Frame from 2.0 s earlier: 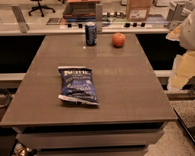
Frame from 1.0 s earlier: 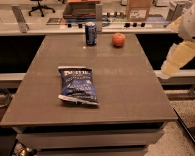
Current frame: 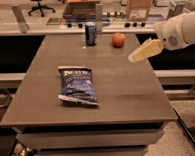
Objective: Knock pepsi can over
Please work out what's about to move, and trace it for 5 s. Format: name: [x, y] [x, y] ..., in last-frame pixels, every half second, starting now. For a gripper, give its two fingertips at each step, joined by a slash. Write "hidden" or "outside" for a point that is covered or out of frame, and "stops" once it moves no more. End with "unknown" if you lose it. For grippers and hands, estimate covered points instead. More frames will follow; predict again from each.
robot gripper with yellow fingers: [131, 59]/[153, 26] [119, 53]/[143, 26] [110, 48]/[136, 24] [103, 43]/[126, 23] [100, 42]/[123, 22] [94, 39]/[116, 20] [89, 37]/[110, 20] [86, 37]/[106, 22] [83, 38]/[103, 24] [81, 38]/[99, 25] [81, 36]/[92, 30]

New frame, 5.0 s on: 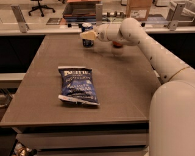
blue pepsi can: [88, 35] [86, 35] [85, 35] [87, 34] [91, 32] [94, 29] [96, 29] [94, 37] [92, 42] [92, 45] [92, 45]
robot gripper with yellow fingers: [81, 36]/[92, 30] [81, 35]/[90, 31] [81, 35]/[88, 31] [82, 34]/[89, 30] [85, 32]/[92, 28] [89, 30]/[95, 26] [90, 31]/[96, 26] [87, 38]/[94, 33] [86, 44]/[92, 39] [85, 48]/[92, 42] [85, 48]/[92, 42]

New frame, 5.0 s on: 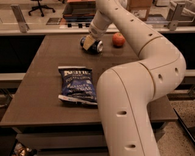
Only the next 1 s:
robot gripper with yellow fingers: [85, 48]/[92, 42] [84, 49]/[93, 41] [81, 52]/[97, 38]

